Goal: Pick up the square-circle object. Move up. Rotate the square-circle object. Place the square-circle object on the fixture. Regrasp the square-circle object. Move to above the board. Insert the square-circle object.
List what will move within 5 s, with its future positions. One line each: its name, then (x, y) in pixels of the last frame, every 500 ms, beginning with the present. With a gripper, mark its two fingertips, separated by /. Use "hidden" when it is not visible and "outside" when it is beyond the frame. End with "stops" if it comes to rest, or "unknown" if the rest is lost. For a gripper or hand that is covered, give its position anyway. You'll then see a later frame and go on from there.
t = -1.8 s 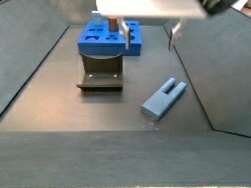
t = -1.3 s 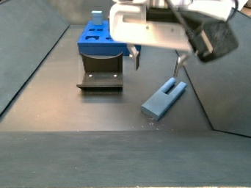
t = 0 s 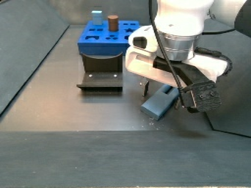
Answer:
light blue two-pronged square-circle peg: (163, 100) (162, 99) (161, 99) (161, 88) (160, 76) (160, 63) (161, 60) (163, 60) (165, 59) (165, 60) (165, 61)
gripper: (147, 95)/(175, 105) (154, 97)/(167, 102) (155, 97)/(168, 102) (154, 95)/(166, 100) (156, 83)/(169, 88) (153, 63)/(166, 68) (154, 58)/(167, 64) (156, 57)/(165, 65) (158, 57)/(163, 65) (161, 57)/(160, 65) (163, 58)/(158, 64)

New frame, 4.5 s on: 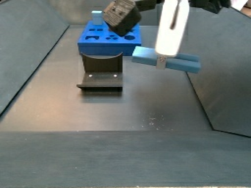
light blue two-pronged square-circle peg: (165, 60) (165, 61) (164, 61) (164, 60) (163, 60) (162, 71) (159, 85) (158, 88) (157, 90) stops
gripper: (161, 57)/(160, 65) (163, 58)/(158, 64) (166, 59)/(155, 63) (167, 60)/(154, 62) (168, 61)/(153, 61) (166, 72)/(152, 72) (163, 84)/(151, 84) (169, 88)/(141, 88) (173, 74)/(142, 74) (177, 59)/(144, 59) (173, 60)/(146, 67)

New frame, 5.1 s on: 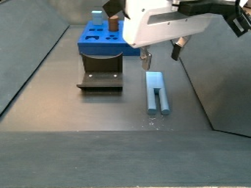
gripper: (172, 59)/(147, 67) (168, 57)/(151, 71) (163, 56)/(157, 73) (158, 55)/(163, 74) (153, 55)/(168, 73) (149, 56)/(173, 72) (146, 58)/(176, 70) (144, 61)/(177, 67) (144, 63)/(177, 65) (144, 75)/(174, 76) (143, 86)/(171, 87)

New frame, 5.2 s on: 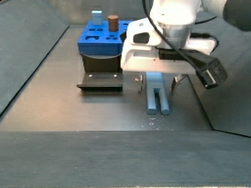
light blue two-pronged square-circle peg: (157, 91) (158, 84) (160, 74) (163, 57) (163, 40) (154, 26) (145, 14) (129, 16) (114, 17) (104, 18) (100, 18)
gripper: (142, 89)/(170, 90) (149, 87)/(162, 88) (151, 74)/(165, 75) (153, 58)/(168, 59) (156, 40)/(172, 41) (149, 22)/(165, 23) (133, 16)/(150, 17) (119, 15)/(136, 16) (108, 19)/(123, 20) (95, 18)/(110, 19) (93, 17)/(108, 18)

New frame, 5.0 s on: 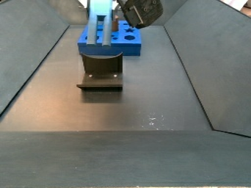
light blue two-pronged square-circle peg: (100, 18) (102, 40) (102, 58) stops
gripper: (93, 17)/(108, 18) (95, 35)/(109, 35) (95, 57)/(108, 56) (95, 58)/(108, 58) (85, 49)/(114, 49) (81, 26)/(113, 26) (94, 25)/(127, 24) (113, 25)/(145, 24) (129, 39)/(156, 42) (129, 40)/(153, 45) (131, 42)/(150, 46)

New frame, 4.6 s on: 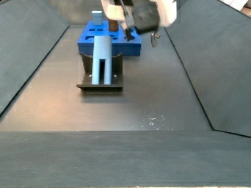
gripper: (130, 40)/(153, 45) (132, 42)/(150, 45) (133, 44)/(145, 43) (138, 47)/(141, 37) (141, 49)/(141, 37) (141, 49)/(142, 37) (134, 48)/(136, 36) (124, 48)/(124, 36) (116, 48)/(114, 37) (110, 48)/(106, 37) (106, 46)/(104, 41)

